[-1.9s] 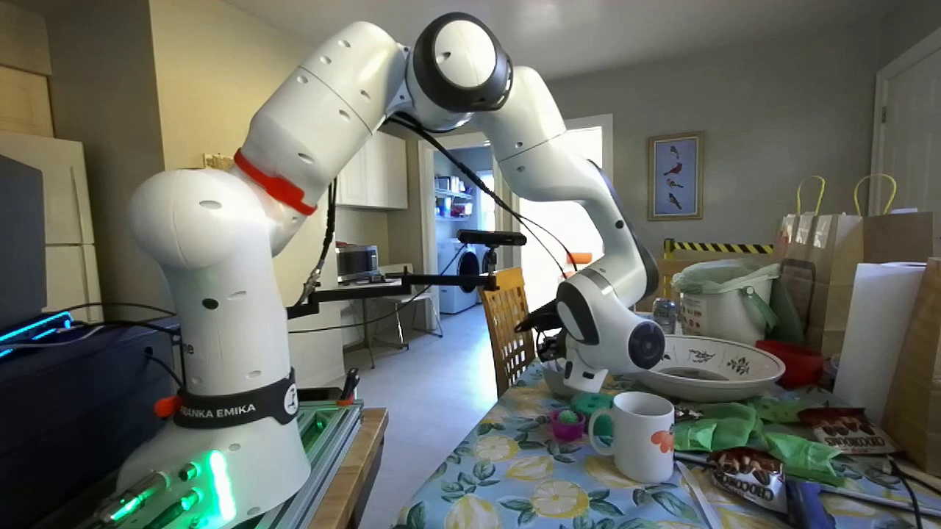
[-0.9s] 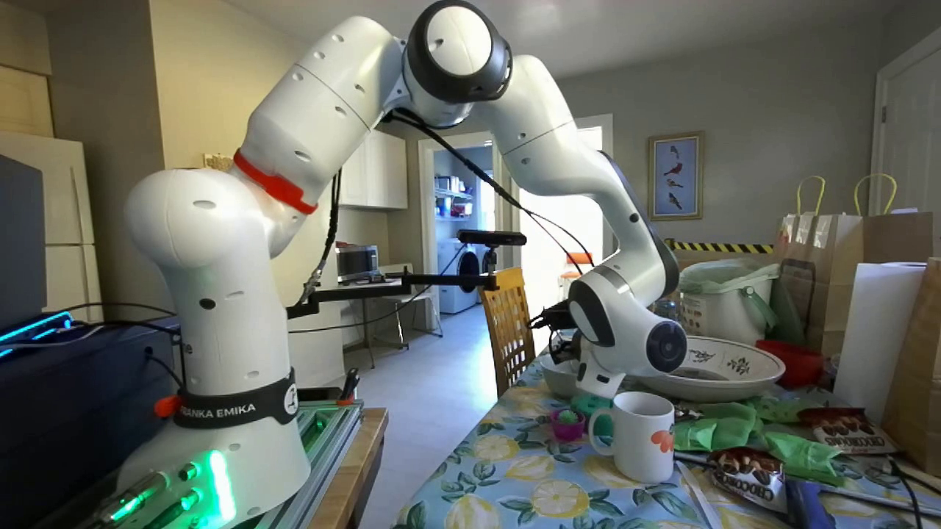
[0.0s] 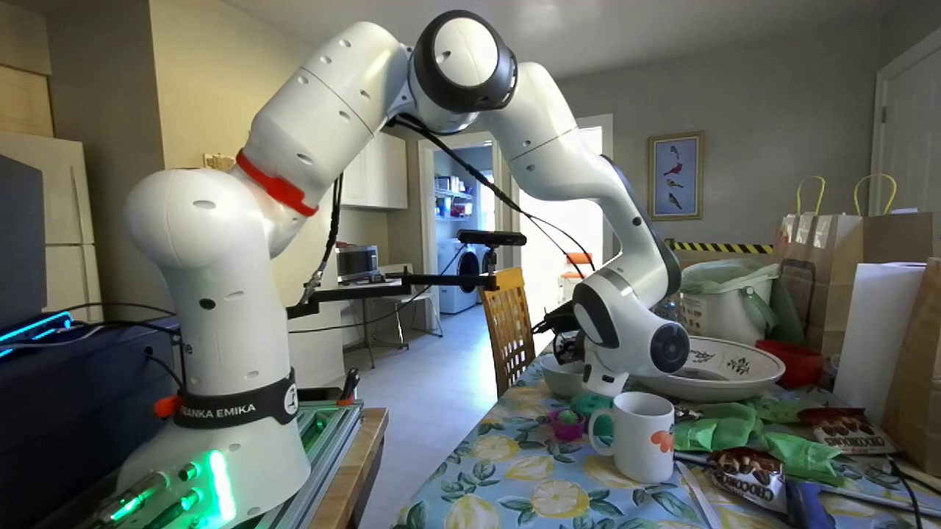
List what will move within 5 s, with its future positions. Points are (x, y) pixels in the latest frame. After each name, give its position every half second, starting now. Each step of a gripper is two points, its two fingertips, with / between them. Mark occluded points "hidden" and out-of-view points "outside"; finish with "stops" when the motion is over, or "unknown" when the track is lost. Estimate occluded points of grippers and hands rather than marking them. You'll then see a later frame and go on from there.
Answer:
metal spoon: (569, 364) (562, 364) (555, 364) (550, 363) (557, 364) (563, 364) (567, 364) (563, 364) (556, 364) stops
gripper: (561, 346)/(563, 345) (553, 345)/(556, 343) (546, 343)/(549, 341) (537, 342)/(540, 341) (546, 346)/(549, 345) (557, 348)/(559, 347) (565, 343)/(568, 342) (565, 343)/(567, 341) (553, 344)/(556, 342) (546, 341)/(548, 339) (544, 343)/(546, 342)

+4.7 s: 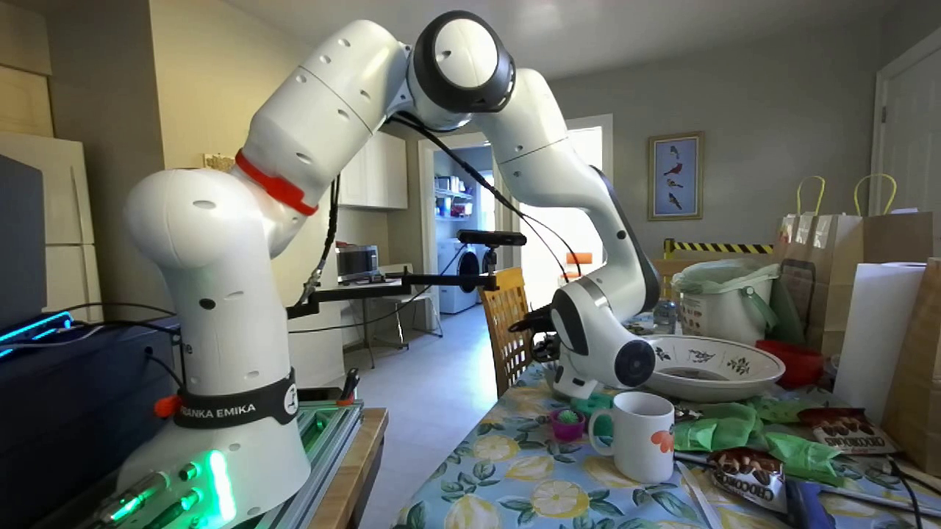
metal spoon: (548, 364) (553, 363) (555, 363) (554, 355) (551, 336) (550, 336) (550, 335) (551, 330) (551, 323) (561, 325) (570, 327)
gripper: (543, 342)/(545, 340) (546, 345)/(549, 344) (554, 349)/(557, 348) (549, 342)/(551, 341) (543, 319)/(545, 317) (540, 320)/(542, 319) (540, 320)/(542, 319) (539, 318)/(541, 317) (528, 310)/(530, 308) (535, 305)/(537, 303) (555, 319)/(557, 316)

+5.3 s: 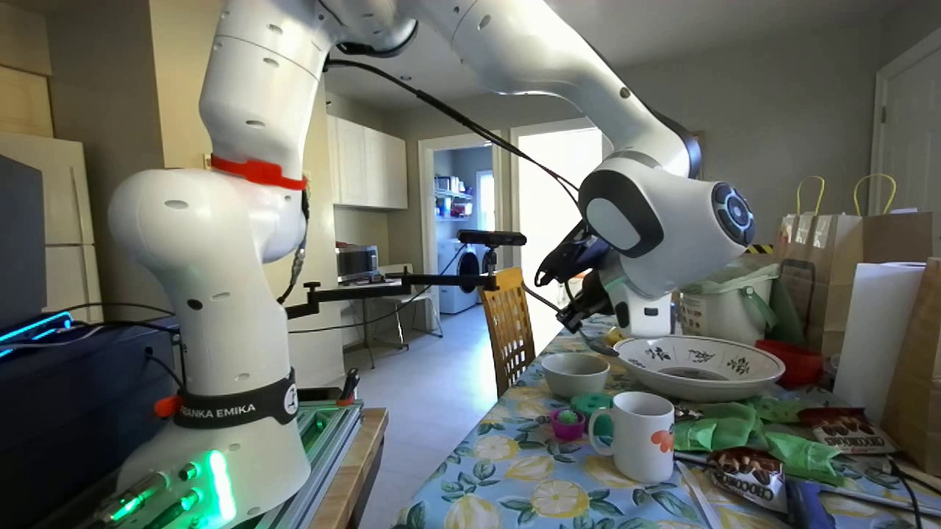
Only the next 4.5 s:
metal spoon: (576, 328) (564, 350) (529, 381) (536, 396) (542, 411) (549, 427) (557, 443) (566, 460) stops
gripper: (558, 322)/(560, 319) (542, 337)/(544, 335) (509, 356)/(511, 353) (508, 383)/(511, 381) (533, 406)/(535, 403) (547, 434)/(550, 431) (547, 448)/(550, 445) (536, 457)/(559, 433) (540, 470)/(581, 438) (519, 456)/(562, 434)

